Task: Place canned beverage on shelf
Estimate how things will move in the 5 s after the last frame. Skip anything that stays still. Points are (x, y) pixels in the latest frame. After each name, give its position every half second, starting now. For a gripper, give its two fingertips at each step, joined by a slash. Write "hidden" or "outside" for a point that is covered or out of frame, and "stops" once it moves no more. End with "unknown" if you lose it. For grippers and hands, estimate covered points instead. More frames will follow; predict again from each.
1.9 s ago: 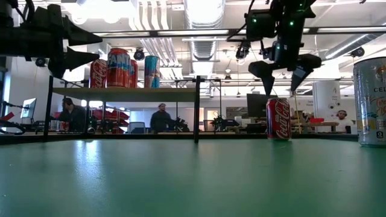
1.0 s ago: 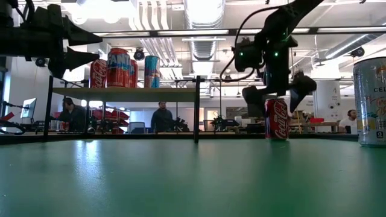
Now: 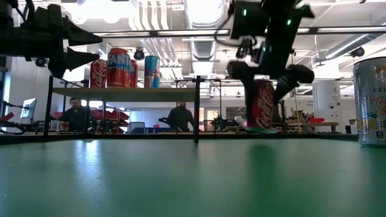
red Coca-Cola can: (262, 107) (213, 105) (173, 108) (155, 113) stops
robot's right gripper: (239, 96)/(261, 101) (190, 76)/(216, 84) (145, 76)/(172, 84) (133, 82)/(161, 89) (129, 81)/(163, 91) (149, 78)/(186, 86) (197, 82)/(235, 83) (261, 57)/(297, 59) (304, 61)/(345, 63) (322, 69)/(368, 69) (310, 63)/(352, 65)

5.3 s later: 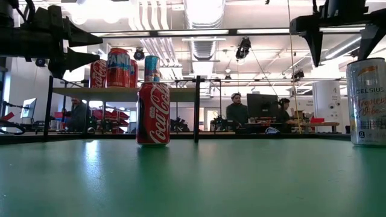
silver Celsius can: (368, 102) (367, 103) (367, 103) (366, 103) (303, 101) (249, 101) (209, 104) (199, 106) (202, 106) stops
robot's right gripper: (313, 63)/(355, 65) (334, 72)/outside (336, 81)/outside (338, 86)/(374, 81) (284, 78)/(312, 79) (220, 66)/(243, 70) (188, 67)/(210, 72) (181, 70)/(203, 75) (184, 70)/(211, 75) (189, 55)/(224, 63) (234, 51)/(277, 54)

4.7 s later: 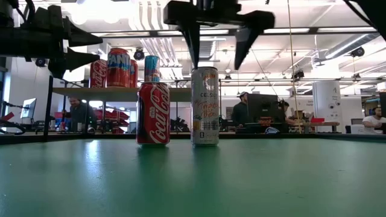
robot's right gripper: (193, 46)/(230, 56) (270, 50)/(319, 47) (289, 46)/(344, 39) (323, 29)/outside outside outside outside outside outside outside outside

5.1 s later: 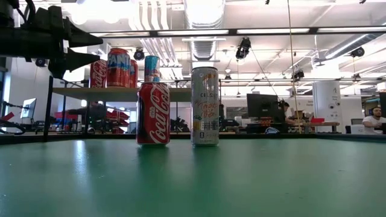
silver Celsius can: hidden hidden (333, 80) (259, 88) (210, 90) (209, 99) stops
robot's right gripper: outside outside outside (225, 32)/(258, 38) (191, 42)/(219, 49) (188, 51)/(216, 58) (183, 53)/(217, 62) (194, 19)/(244, 36) outside outside outside

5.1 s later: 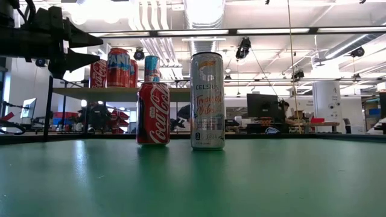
blue Red Bull can: hidden hidden hidden hidden (269, 70) (235, 84) (200, 98) (191, 101) (188, 101) (185, 101) (184, 101)
robot's right gripper: outside outside outside outside (227, 5)/(263, 17) (187, 22)/(219, 34) (169, 33)/(202, 47) (166, 29)/(199, 46) (166, 28)/(197, 45) (159, 32)/(192, 50) (156, 9)/(210, 39)

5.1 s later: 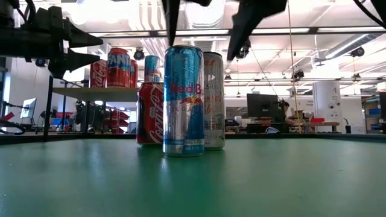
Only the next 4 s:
silver Celsius can: hidden hidden hidden hidden hidden hidden (198, 75) (199, 60) (185, 76)
robot's right gripper: (167, 3)/(219, 30) (184, 17)/(221, 32) (186, 57)/(222, 64) (184, 73)/(220, 79) (187, 77)/(213, 81) (185, 70)/(206, 75) (188, 47)/(207, 54) (196, 30)/(213, 39) (177, 45)/(195, 54)

